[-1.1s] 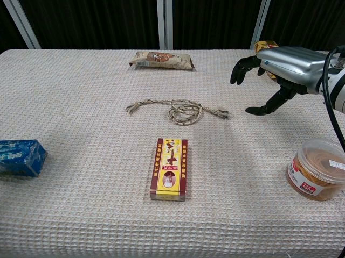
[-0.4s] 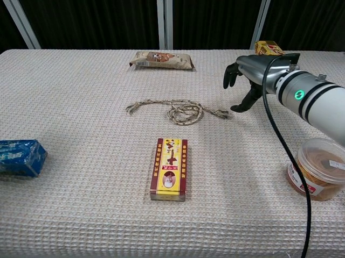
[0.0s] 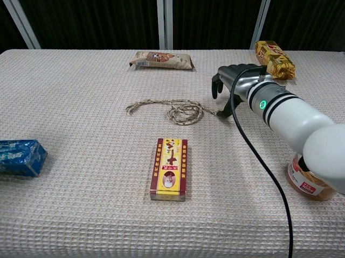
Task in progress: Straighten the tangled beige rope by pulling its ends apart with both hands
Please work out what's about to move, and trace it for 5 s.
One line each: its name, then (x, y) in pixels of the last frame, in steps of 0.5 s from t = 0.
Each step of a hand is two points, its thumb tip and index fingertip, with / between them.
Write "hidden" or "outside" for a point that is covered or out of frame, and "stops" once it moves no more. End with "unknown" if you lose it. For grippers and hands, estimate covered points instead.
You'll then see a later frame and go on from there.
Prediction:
beige braided rope: (180, 110) (180, 110) (180, 110) (182, 107) (185, 102) (190, 102) (190, 102) (190, 102) (192, 102) (193, 102) (185, 102)
left robot hand: outside outside outside outside (23, 88)/(35, 46) (113, 95)/(118, 71) (142, 108)/(144, 89) (140, 105)/(142, 97) (139, 102)/(140, 99) (116, 95)/(117, 92) (46, 88)/(49, 85)
right robot hand: (218, 113)/(215, 98) (215, 113)/(215, 104) (212, 112)/(214, 108) (223, 97)/(225, 93) (242, 72)/(244, 67) (261, 68)/(264, 63) (262, 70)/(264, 65) (263, 71)/(265, 66) (266, 71)/(268, 67) (284, 66)/(286, 61) (328, 52)/(333, 46)

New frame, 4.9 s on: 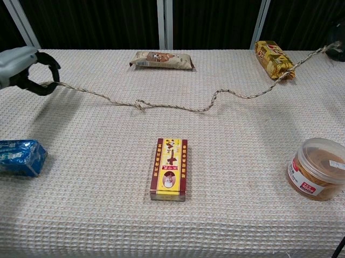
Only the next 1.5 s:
beige braided rope: (188, 100) (175, 108) (178, 98) (171, 111)
left robot hand: (54, 85)/(57, 82) (14, 99)/(16, 96) (11, 106)/(13, 103) (16, 114)/(18, 108)
right robot hand: (328, 52)/(333, 46) outside outside (342, 97)/(343, 92)

